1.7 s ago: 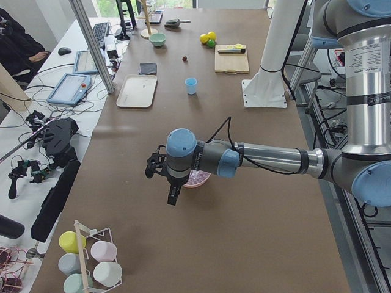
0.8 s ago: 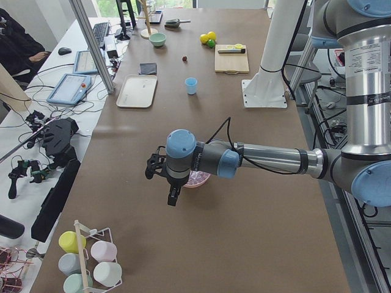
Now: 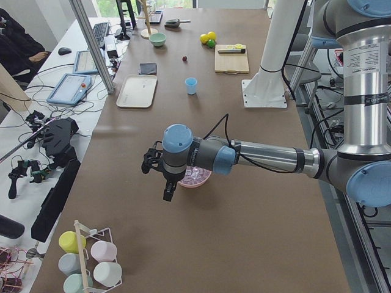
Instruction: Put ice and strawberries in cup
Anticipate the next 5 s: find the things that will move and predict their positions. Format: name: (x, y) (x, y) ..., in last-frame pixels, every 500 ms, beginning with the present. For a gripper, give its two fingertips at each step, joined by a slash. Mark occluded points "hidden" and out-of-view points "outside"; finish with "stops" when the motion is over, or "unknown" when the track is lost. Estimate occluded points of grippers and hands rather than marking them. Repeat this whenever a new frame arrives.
robot's left gripper: (169, 198)/(176, 178) (169, 199)/(176, 179) (170, 199)/(177, 179) (169, 198)/(175, 178) (166, 193)/(174, 173) (167, 178)/(175, 160) (171, 166)/(179, 151) (181, 167)/(189, 153) (188, 163)/(197, 149) (186, 164)/(198, 152) (183, 174)/(196, 162)

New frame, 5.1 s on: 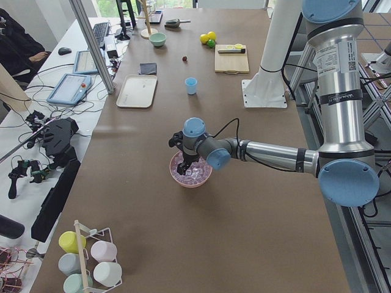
clear ice cube: (195, 173) (195, 173) (195, 173) (195, 173) (195, 173) (195, 173) (195, 173) (194, 172) (193, 166) (187, 139) (179, 106)
robot's left gripper: (184, 174)/(196, 163) (183, 175)/(195, 163) (182, 177)/(194, 165) (183, 177)/(195, 166) (185, 177)/(197, 166) (186, 177)/(197, 167) (188, 175)/(195, 169) (190, 172)/(193, 169) (190, 168)/(193, 165) (186, 155)/(189, 152) (172, 113)/(175, 110)

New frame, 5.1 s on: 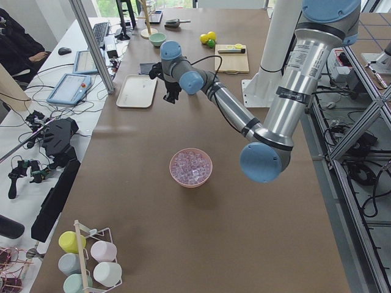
clear ice cube: (178, 100) (186, 85) (192, 75) (192, 78) (192, 80) (192, 81) hidden hidden hidden hidden hidden
robot's left gripper: (173, 104)/(176, 101) (191, 80)/(192, 77) (191, 77)/(192, 74) (189, 79)/(191, 76) (189, 80)/(191, 77) (190, 79)/(191, 77) (187, 81)/(191, 70) (176, 91)/(182, 80) (168, 123)/(179, 112) (175, 162)/(187, 149) (178, 174)/(190, 161)
robot's right gripper: (196, 4)/outside (196, 3)/outside (195, 4)/(194, 0) (195, 3)/outside (195, 2)/outside (195, 2)/outside (193, 2)/outside (192, 1)/outside (189, 1)/outside stops

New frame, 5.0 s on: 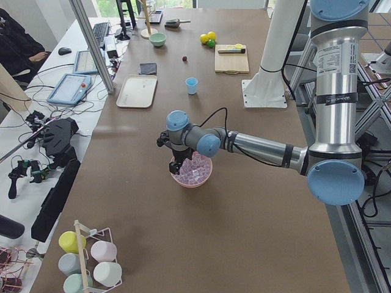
clear ice cube: (196, 173) (196, 173) (196, 173) (196, 173) (196, 173) (196, 172) (197, 166) (198, 160) (186, 128) (189, 88) (192, 76)
robot's left gripper: (178, 174)/(189, 160) (183, 176)/(194, 163) (187, 176)/(197, 164) (187, 176)/(197, 166) (189, 176)/(197, 168) (192, 175)/(196, 170) (193, 173)/(197, 169) (194, 164)/(198, 159) (182, 132)/(186, 128) (184, 86)/(187, 82) (193, 76)/(195, 72)

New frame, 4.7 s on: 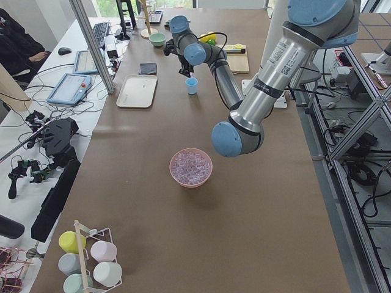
robot's left gripper: (189, 79)/(191, 74) (192, 76)/(194, 73) (193, 79)/(195, 76) (194, 79)/(196, 75) (191, 80)/(193, 77) (190, 81)/(193, 74) (181, 84)/(188, 73) (164, 122)/(175, 111) (163, 155)/(177, 143) (164, 162)/(179, 151) (173, 163)/(186, 153)

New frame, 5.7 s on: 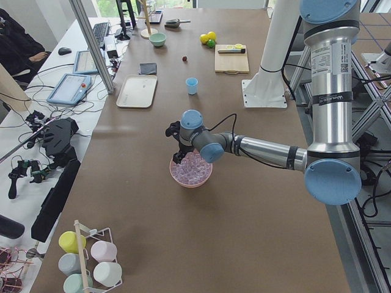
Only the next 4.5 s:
robot's left gripper: (179, 163)/(191, 152) (180, 164)/(191, 154) (178, 162)/(189, 152) (177, 164)/(188, 154) (180, 162)/(186, 156) (182, 161)/(185, 158) (183, 160)/(186, 157) (184, 163)/(187, 159) (178, 134)/(182, 131) (182, 90)/(184, 86)

